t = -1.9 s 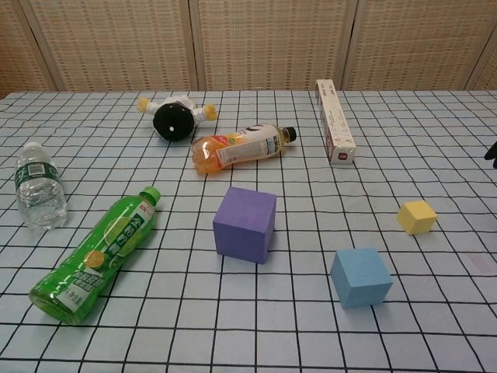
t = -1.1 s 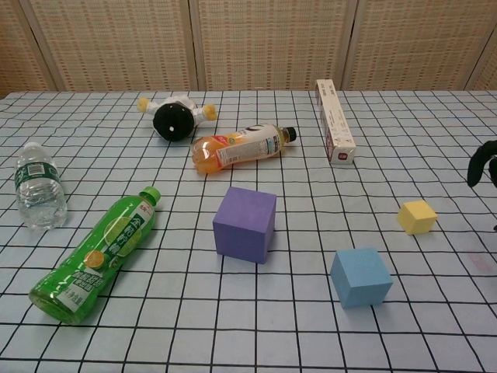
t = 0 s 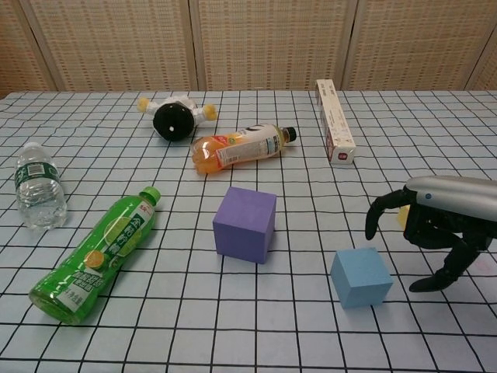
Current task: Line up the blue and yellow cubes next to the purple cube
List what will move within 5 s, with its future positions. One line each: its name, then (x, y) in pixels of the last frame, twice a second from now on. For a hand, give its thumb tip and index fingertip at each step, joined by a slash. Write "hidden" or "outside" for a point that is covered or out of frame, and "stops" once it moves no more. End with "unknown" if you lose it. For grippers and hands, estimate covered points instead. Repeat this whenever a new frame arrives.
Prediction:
blue cube: (361, 277) (361, 277) (360, 276) (356, 266) (342, 243) (314, 243) (301, 236) (292, 236) stops
robot hand: (411, 288)/(369, 238) (391, 292)/(351, 242) (378, 297)/(343, 247) (370, 286)/(349, 242) (352, 263)/(338, 220) (322, 263)/(312, 221) (307, 256)/(301, 214) (298, 255)/(292, 214) (304, 255)/(289, 209) (313, 247)/(291, 194) (324, 210)/(304, 195)

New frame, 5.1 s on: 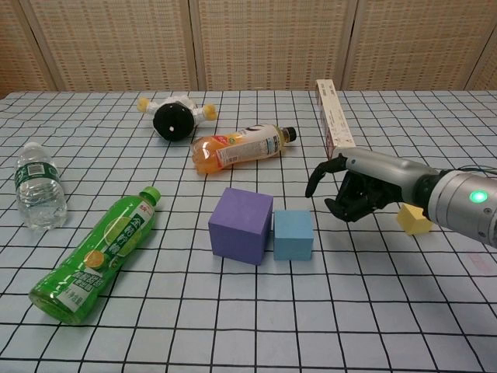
blue cube: (294, 235) (294, 235) (292, 237) (292, 237) (292, 237) (289, 237) (282, 237) stops
robot hand: (326, 201)/(308, 196) (328, 198)/(307, 212) (334, 199)/(313, 217) (339, 210)/(322, 233) (335, 226)/(319, 251) (330, 231)/(312, 256) (324, 235)/(304, 258) (333, 225)/(310, 246) (381, 219)/(355, 199) (417, 222)/(390, 181) (422, 229)/(400, 194)

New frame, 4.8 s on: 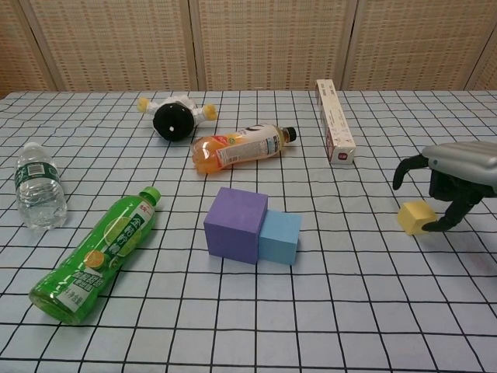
yellow cube: (417, 217) (418, 218) (414, 217) (371, 227) (345, 237) (328, 245) (321, 245) (314, 244) stops
robot hand: (422, 228)/(395, 188) (422, 231)/(406, 202) (415, 225)/(405, 203) (372, 235)/(364, 211) (345, 245)/(338, 221) (326, 253)/(321, 228) (317, 253)/(313, 228) (310, 252)/(307, 228) (313, 253)/(302, 219) (330, 245)/(309, 205) (351, 226)/(333, 214)

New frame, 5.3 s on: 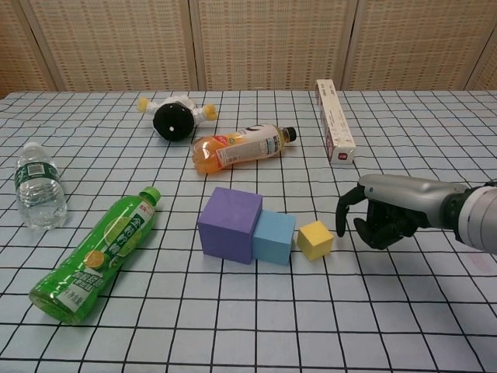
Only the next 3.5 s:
yellow cube: (315, 240) (315, 240) (313, 240) (310, 241) (304, 242) stops
robot hand: (356, 220)/(340, 235) (355, 226)/(339, 242) (349, 229)/(333, 246) (346, 233)/(328, 249) (339, 238)/(322, 254) (335, 234)/(318, 250) (346, 243)/(330, 253) (424, 207)/(406, 188)

